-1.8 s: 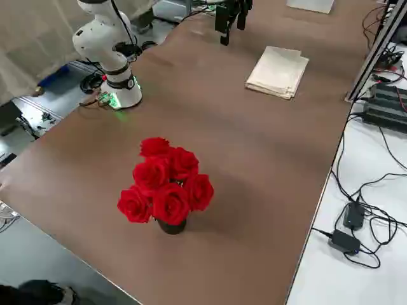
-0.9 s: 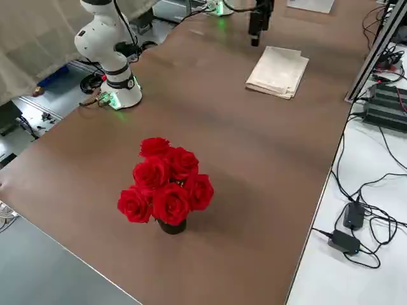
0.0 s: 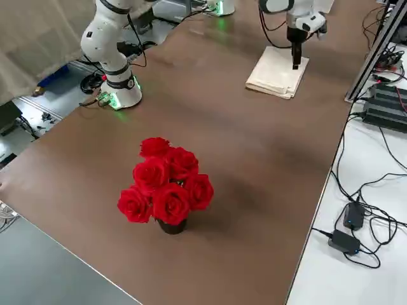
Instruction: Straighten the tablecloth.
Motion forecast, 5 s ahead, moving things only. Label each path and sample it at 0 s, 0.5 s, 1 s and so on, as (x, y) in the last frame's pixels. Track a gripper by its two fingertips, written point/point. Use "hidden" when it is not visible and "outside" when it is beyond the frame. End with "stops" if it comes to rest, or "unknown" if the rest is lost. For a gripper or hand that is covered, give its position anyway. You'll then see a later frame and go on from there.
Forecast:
robot's left gripper: outside (308, 6)/(313, 5) (302, 35)/(306, 33) (299, 44)/(303, 42) (294, 50)/(298, 48) (294, 51)/(298, 49) (294, 56)/(297, 54) (295, 56)/(296, 56) (295, 56)/(295, 56) (293, 55)/(293, 55) (285, 51)/(285, 51)
robot's right gripper: (295, 68)/(294, 54) (297, 82)/(296, 69) (295, 92)/(296, 79) (293, 97)/(295, 85) (293, 99)/(295, 88) (294, 95)/(295, 91) (296, 89)/(296, 89) (297, 92)/(297, 92) stops

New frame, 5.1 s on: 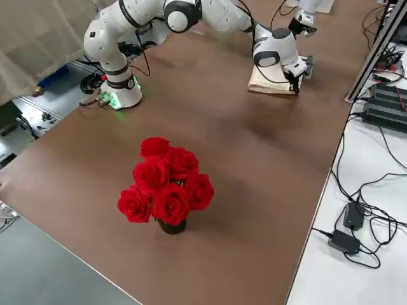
cream tablecloth: (278, 71) (277, 71) (270, 72) (263, 73) (259, 74) stops
robot's left gripper: (281, 52)/(281, 52) (263, 55)/(263, 55) (248, 50)/(249, 50) (234, 51)/(234, 51) (229, 50)/(233, 50) (238, 40)/(249, 37) (285, 6)/outside outside outside outside outside
robot's right gripper: (297, 92)/(297, 92) (298, 93)/(298, 93) (298, 93)/(298, 93) (300, 94)/(300, 94) (300, 96)/(300, 96) (300, 96)/(300, 96) (301, 99)/(302, 92) (299, 93)/(303, 79) (283, 91)/(286, 77) (266, 83)/(271, 65) (271, 81)/(273, 60)

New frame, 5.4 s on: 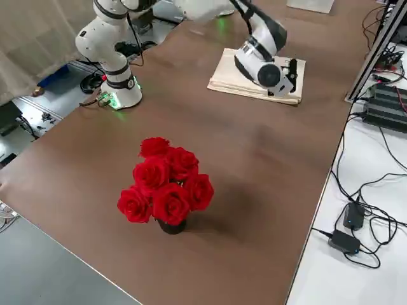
cream tablecloth: (258, 76) (258, 76) (258, 76) (258, 76) (258, 76) (258, 76) (258, 76) (258, 76) (258, 81) (259, 93) (257, 103)
robot's right gripper: (271, 87)/(271, 67) (270, 91)/(268, 73) (264, 95)/(263, 77) (263, 99)/(262, 82) (264, 99)/(262, 82) (266, 98)/(264, 81) (266, 93)/(265, 77) (266, 90)/(265, 82) (267, 96)/(267, 95) (267, 107)/(267, 106) (256, 120)/(256, 119)

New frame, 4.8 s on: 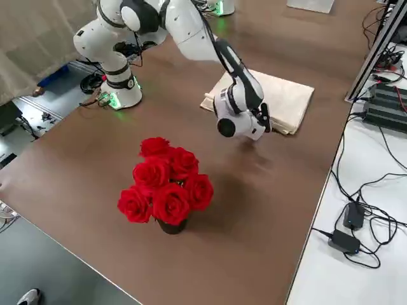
cream tablecloth: (259, 100) (254, 106) (249, 111) (246, 113) stops
robot's right gripper: (261, 116)/(261, 115) (252, 125)/(252, 124) (250, 131)/(249, 127) (252, 140)/(248, 121) (247, 135)/(245, 115) (242, 137)/(241, 118) (244, 133)/(243, 116) (244, 135)/(246, 119) (242, 135)/(244, 120) (242, 134)/(244, 120) (243, 132)/(245, 121)

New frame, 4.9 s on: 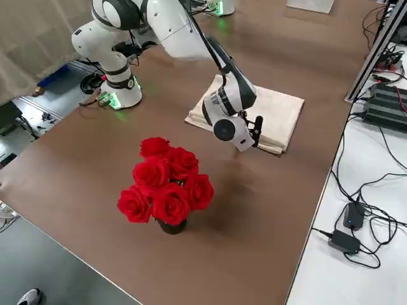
cream tablecloth: (246, 114) (246, 113) (246, 113) (246, 112) (248, 107) (252, 97) (256, 86) stops
robot's right gripper: (242, 133)/(245, 120) (244, 126)/(245, 124) (245, 114)/(245, 114) (252, 95)/(252, 95) (263, 65)/(263, 64) (272, 29)/(272, 28) (278, 21)/(278, 21) (280, 20)/(280, 20) (276, 24)/(279, 15) (283, 27)/(290, 8) (289, 33)/(295, 13)

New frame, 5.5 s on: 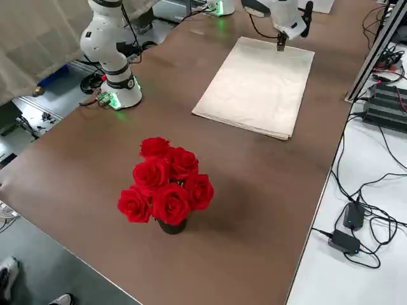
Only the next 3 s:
robot's right gripper: (281, 47)/(284, 26) (261, 62)/(263, 43) (235, 57)/(245, 43) (231, 37)/(245, 24) (222, 33)/(237, 19) stops

